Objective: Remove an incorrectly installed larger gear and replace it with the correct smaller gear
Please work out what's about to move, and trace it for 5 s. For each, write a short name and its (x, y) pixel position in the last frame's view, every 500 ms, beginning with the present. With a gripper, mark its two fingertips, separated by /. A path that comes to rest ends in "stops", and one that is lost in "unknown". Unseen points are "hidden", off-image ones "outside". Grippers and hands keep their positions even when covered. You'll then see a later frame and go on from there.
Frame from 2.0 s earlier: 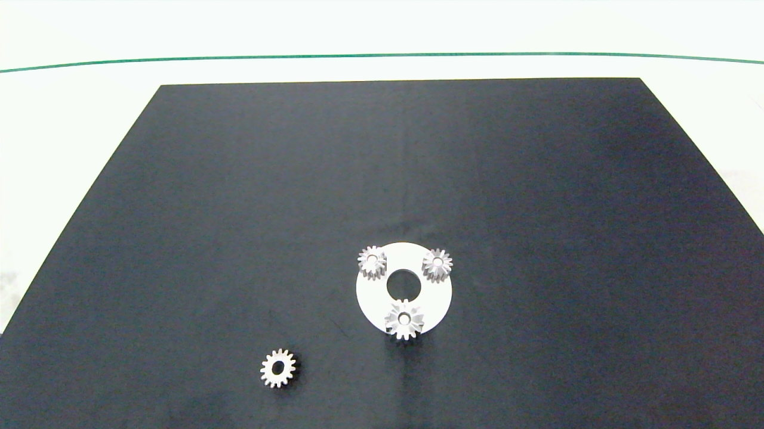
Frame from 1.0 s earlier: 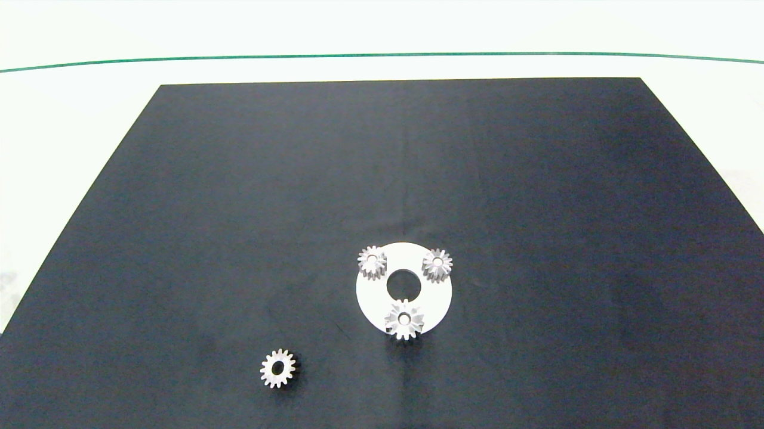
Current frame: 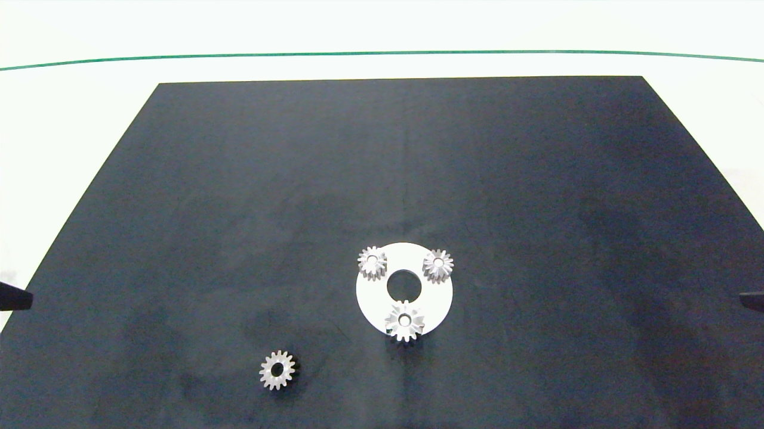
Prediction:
robot's left gripper: outside/(25, 304) outside/(60, 282) outside/(83, 280) outside/(71, 289) outside/(58, 293) outside/(22, 289) outside/(5, 287) outside stops
robot's right gripper: (752, 295)/outside (730, 289)/outside (718, 290)/outside (720, 291)/outside (706, 297)/outside (635, 258)/(714, 236) (535, 248)/(610, 219) (459, 334)/(528, 279) (431, 318)/(503, 271) (406, 330)/(473, 281) (400, 330)/(466, 282)

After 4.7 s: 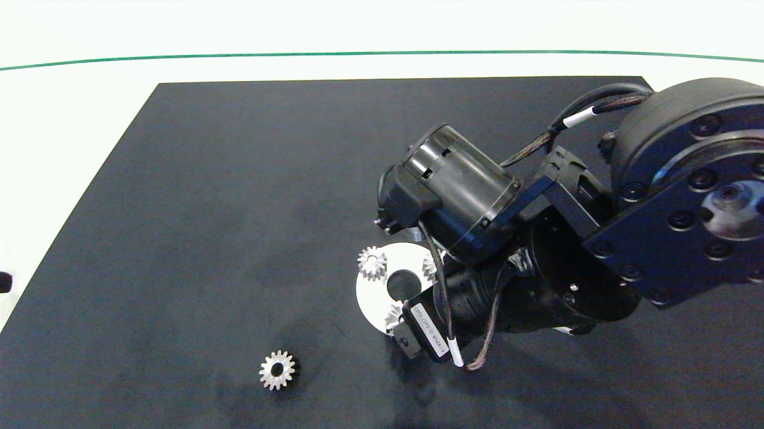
robot's right gripper: (402, 330)/(468, 281) (397, 330)/(463, 282) (386, 332)/(449, 285) (375, 334)/(437, 289) (377, 337)/(429, 298) (384, 334)/(424, 301) (390, 331)/(421, 305) (395, 325)/(417, 307) (402, 326)/(416, 314) (405, 317)/(411, 312) (428, 316)/(428, 316)

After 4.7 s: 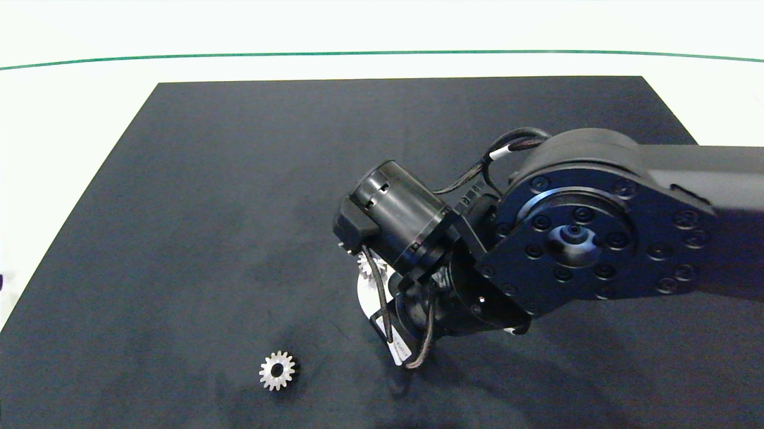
large silver gear: hidden hidden (508, 358) (531, 365) (534, 368) (538, 370) stops
robot's left gripper: outside outside outside outside outside outside outside outside/(22, 300) outside/(104, 334) (129, 349)/(218, 374) (189, 357)/(273, 385)
robot's right gripper: (407, 311)/(410, 309) (457, 329)/(457, 329) (507, 360)/(507, 360) (526, 361)/(526, 361) (522, 378)/(549, 355) (511, 389)/(565, 341) (519, 378)/(574, 328) (584, 305)/(656, 271) (633, 278)/(720, 257) (641, 275)/(729, 255) (649, 275)/(738, 253)

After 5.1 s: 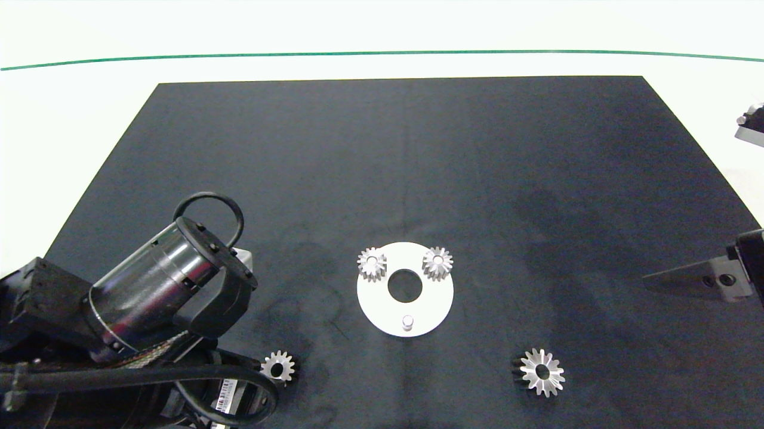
robot's left gripper: (193, 359)/(276, 387) (219, 362)/(298, 390) (240, 360)/(316, 385) (248, 363)/(318, 386) (257, 365)/(314, 384) (265, 368)/(311, 383) (270, 371)/(304, 383) (272, 371)/(299, 380) (272, 372)/(299, 380) (276, 370)/(292, 375) (288, 328)/(305, 334)
robot's right gripper: (650, 275)/(738, 254) (650, 276)/(738, 255) (648, 279)/(735, 256) (648, 279)/(735, 257) (647, 282)/(735, 259) (647, 284)/(734, 260) (649, 284)/(735, 260) (649, 285)/(736, 261) (649, 285)/(736, 261) (653, 285)/(739, 259) (671, 281)/(758, 254)

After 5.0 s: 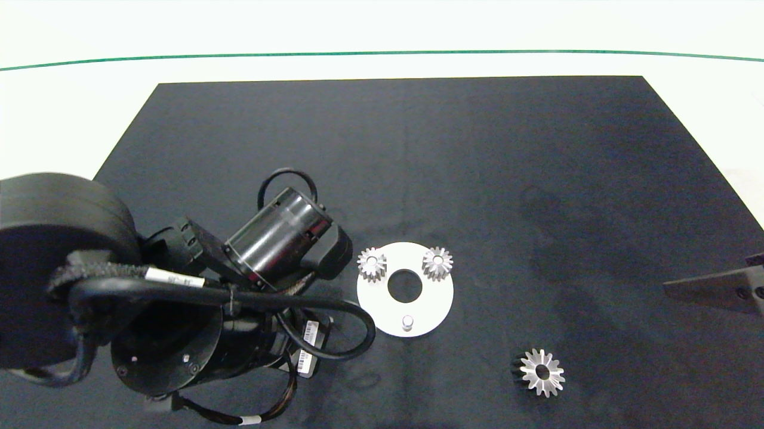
robot's left gripper: (288, 328)/(305, 334) (323, 315)/(341, 324) (364, 313)/(381, 325) (392, 316)/(409, 329) (408, 316)/(424, 329) (404, 311)/(418, 323) (398, 308)/(412, 320) (400, 314)/(415, 325) (410, 314)/(425, 325) (404, 318)/(418, 328) (404, 317)/(419, 327)
robot's right gripper: (671, 281)/(758, 254) (695, 270)/outside (743, 257)/outside outside outside stops

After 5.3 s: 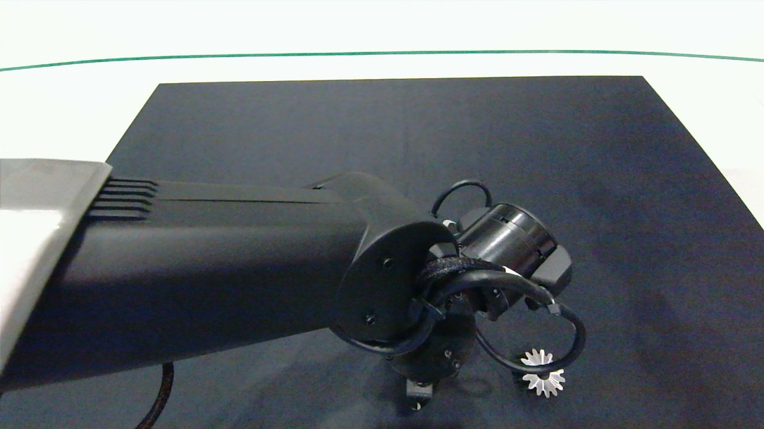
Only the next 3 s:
robot's left gripper: (405, 316)/(420, 326) (402, 313)/(417, 323) (392, 317)/(407, 327) (363, 301)/(430, 344) (360, 298)/(429, 340) (282, 262)/(361, 292) (100, 262)/(214, 254)

